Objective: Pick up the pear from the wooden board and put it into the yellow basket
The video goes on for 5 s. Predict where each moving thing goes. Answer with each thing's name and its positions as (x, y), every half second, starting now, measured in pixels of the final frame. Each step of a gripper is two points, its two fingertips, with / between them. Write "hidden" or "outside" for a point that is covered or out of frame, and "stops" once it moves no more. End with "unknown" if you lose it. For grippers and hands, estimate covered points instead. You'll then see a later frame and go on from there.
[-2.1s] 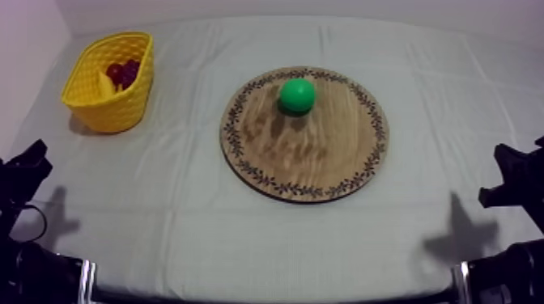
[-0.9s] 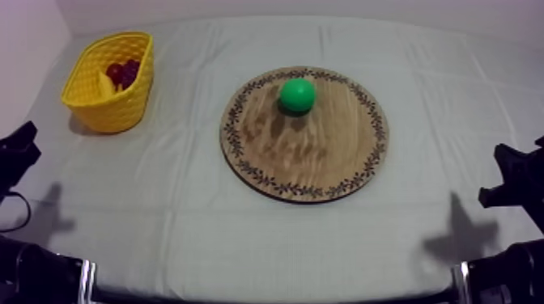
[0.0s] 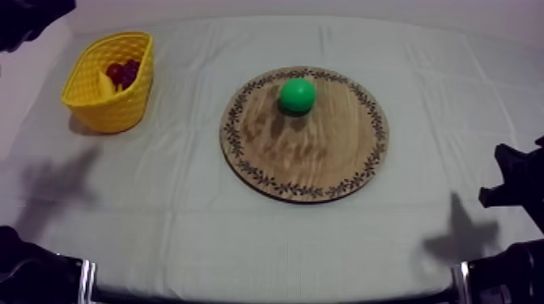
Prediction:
robot's left gripper: (73, 10)/(73, 10) (156, 22)/(156, 22) (208, 30)/(208, 30) (250, 38)/(250, 38) (288, 35)/(288, 35) (267, 44)/(304, 47) (257, 61)/(306, 63) (259, 90)/(304, 93) (274, 88)/(315, 91) (281, 93)/(318, 95) (282, 96)/(314, 98)

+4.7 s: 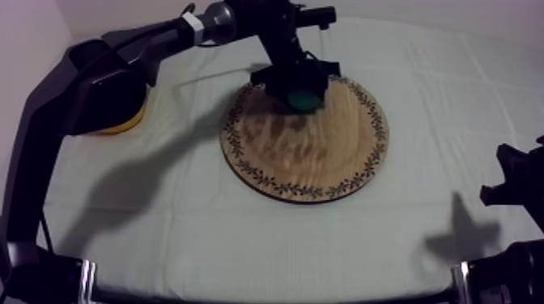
green pear: (304, 95) (301, 93) (231, 90) (162, 87) (93, 85) (99, 79) (105, 72) (115, 92) (117, 102) stops
robot's left gripper: (281, 95)/(316, 97) (281, 92)/(312, 94) (265, 77)/(299, 80) (202, 71)/(238, 72) (85, 93)/(117, 89) (82, 63)/(111, 55) (98, 81)/(125, 74) (89, 69)/(132, 59) (93, 65)/(120, 59) (95, 79)/(96, 79) (79, 137)/(79, 137)

